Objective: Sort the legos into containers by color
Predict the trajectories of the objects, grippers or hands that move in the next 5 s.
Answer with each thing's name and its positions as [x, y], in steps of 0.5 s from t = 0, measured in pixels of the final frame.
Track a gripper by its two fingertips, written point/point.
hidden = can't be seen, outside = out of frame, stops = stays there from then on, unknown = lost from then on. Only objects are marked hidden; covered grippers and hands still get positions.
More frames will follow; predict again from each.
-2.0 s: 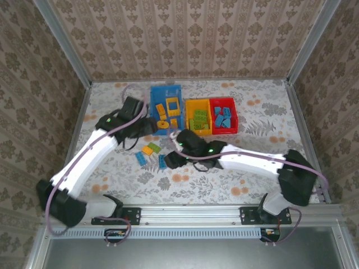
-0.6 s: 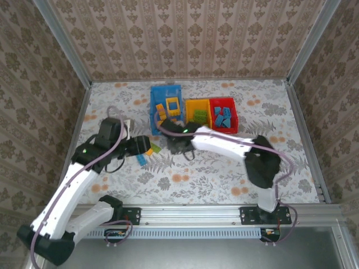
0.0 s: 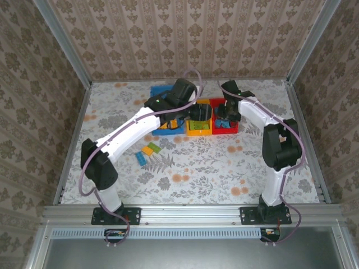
orange lego brick: [147, 150] [147, 150] [147, 150] [147, 150] [147, 150] [147, 150] [147, 150] [146, 151] [143, 146] [148, 137] [164, 121]
robot's left gripper: [196, 112]/[209, 113] [200, 113]/[213, 115] [149, 138]/[159, 133] [146, 146]/[153, 137] [146, 151]/[152, 140] [146, 154]/[149, 142] [146, 155]/[148, 145] [146, 155]/[147, 147] [142, 152]/[143, 146] [145, 124]/[148, 119] [167, 111]/[173, 108]
robot's right gripper: [221, 118]/[227, 119] [218, 118]/[228, 120] [204, 120]/[215, 119] [184, 148]/[194, 142] [184, 149]/[193, 143] [183, 150]/[193, 144] [183, 150]/[193, 144] [183, 150]/[193, 144] [179, 147]/[189, 141] [182, 135]/[192, 130] [190, 121]/[201, 119]

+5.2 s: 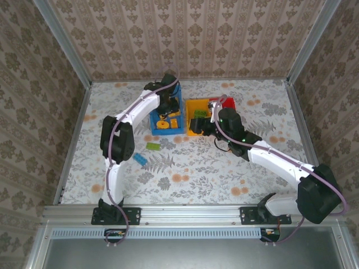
blue lego brick: [140, 159] [140, 159] [140, 159] [140, 159] hidden [153, 157] [166, 149] [189, 134] [211, 120] [220, 114] [220, 113]
robot's left gripper: [168, 114]/[173, 112] [165, 118]/[175, 115] [146, 120]/[158, 114] [111, 156]/[123, 147] [105, 162]/[118, 153] [107, 159]/[119, 151] [154, 141]/[165, 137] [190, 123]/[202, 121] [192, 121]/[204, 120] [155, 132]/[165, 126] [147, 151]/[153, 139]
robot's right gripper: [191, 120]/[202, 119] [192, 120]/[203, 119] [179, 137]/[190, 130] [142, 173]/[150, 159] [137, 165]/[144, 156] [144, 163]/[147, 159] [186, 133]/[191, 130] [222, 109]/[227, 110] [219, 110]/[228, 112] [207, 110]/[219, 109] [186, 141]/[196, 134]

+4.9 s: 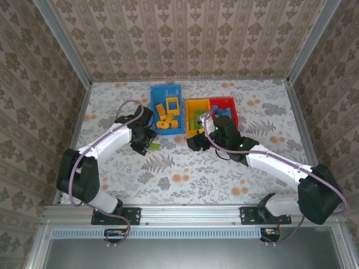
green lego brick: [153, 146] [153, 146] [153, 146] [153, 147] [153, 148] [153, 148] [152, 148] [157, 141] [185, 115] [190, 113] [191, 114]
robot's left gripper: [146, 151]/[152, 140] [149, 148]/[153, 138] [151, 151]/[154, 141] [151, 153]/[154, 143] [151, 153]/[153, 147] [151, 154]/[154, 147] [151, 152]/[153, 147] [150, 145]/[154, 141] [185, 110]/[192, 109] [192, 108]/[199, 108] [190, 108]/[198, 107]
robot's right gripper: [187, 139]/[197, 132] [186, 140]/[196, 133] [186, 141]/[196, 134] [186, 141]/[196, 135] [186, 141]/[195, 134] [185, 141]/[194, 135] [185, 142]/[194, 136] [190, 133]/[200, 128] [213, 112]/[224, 113] [214, 110]/[225, 113] [211, 109]/[221, 113]

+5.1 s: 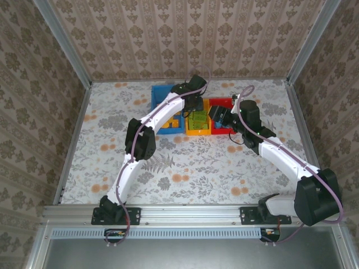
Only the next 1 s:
robot's left gripper: [190, 108]/[198, 107] [177, 102]/[196, 100] [103, 133]/[125, 127]
robot's right gripper: [211, 109]/[221, 113] [219, 107]/[236, 112] [255, 115]/[277, 122]

